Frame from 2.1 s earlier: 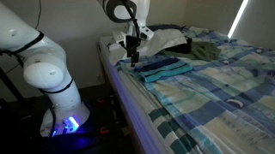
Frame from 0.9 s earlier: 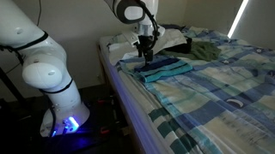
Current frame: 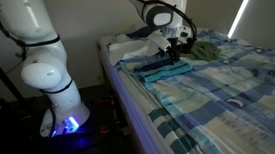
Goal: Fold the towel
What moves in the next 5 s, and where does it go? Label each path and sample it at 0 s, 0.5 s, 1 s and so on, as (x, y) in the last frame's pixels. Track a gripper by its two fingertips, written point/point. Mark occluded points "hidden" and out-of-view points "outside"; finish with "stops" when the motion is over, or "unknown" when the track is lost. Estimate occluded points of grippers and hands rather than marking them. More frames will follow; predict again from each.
gripper: (172, 65)/(163, 58) (185, 64)/(175, 57) (185, 64)/(175, 57) (191, 66)/(181, 59) (191, 67)/(181, 59) (190, 70)/(181, 61) (184, 71)/(176, 62) (179, 72)/(174, 62) (178, 71)/(176, 67) (177, 69)/(177, 67) (176, 64)/(175, 63)

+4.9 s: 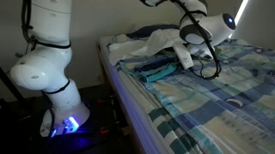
teal and navy striped towel: (158, 69) (157, 69) (156, 68) (155, 67) (154, 67) (154, 68) (153, 68) (152, 69) (150, 70) (148, 71) (148, 71)
gripper: (177, 66)/(176, 64) (174, 64)/(173, 63) (170, 62)/(169, 60) (167, 59)/(166, 57) (166, 57)/(165, 56) (166, 58)/(164, 57) (164, 61)/(163, 60) (160, 66)/(158, 65) (155, 65)/(154, 64) (151, 70)/(150, 68) (151, 73)/(147, 70)

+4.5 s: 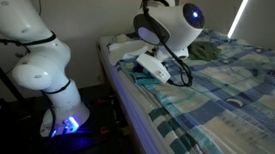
gripper: (151, 70)/(149, 69) (151, 74)/(146, 70) (154, 75)/(141, 65) (154, 70)/(139, 60) (152, 64)/(138, 55) (156, 55)/(141, 47) (160, 52)/(144, 48) (158, 56)/(143, 54) (155, 59)/(146, 58) (154, 62)/(153, 62) (153, 60)/(152, 60)

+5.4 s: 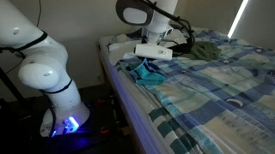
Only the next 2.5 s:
gripper: (145, 64)/(144, 64) (138, 67)/(137, 66) (135, 66)/(132, 65) (137, 68)/(125, 64) (137, 65)/(122, 59) (137, 60)/(122, 55)

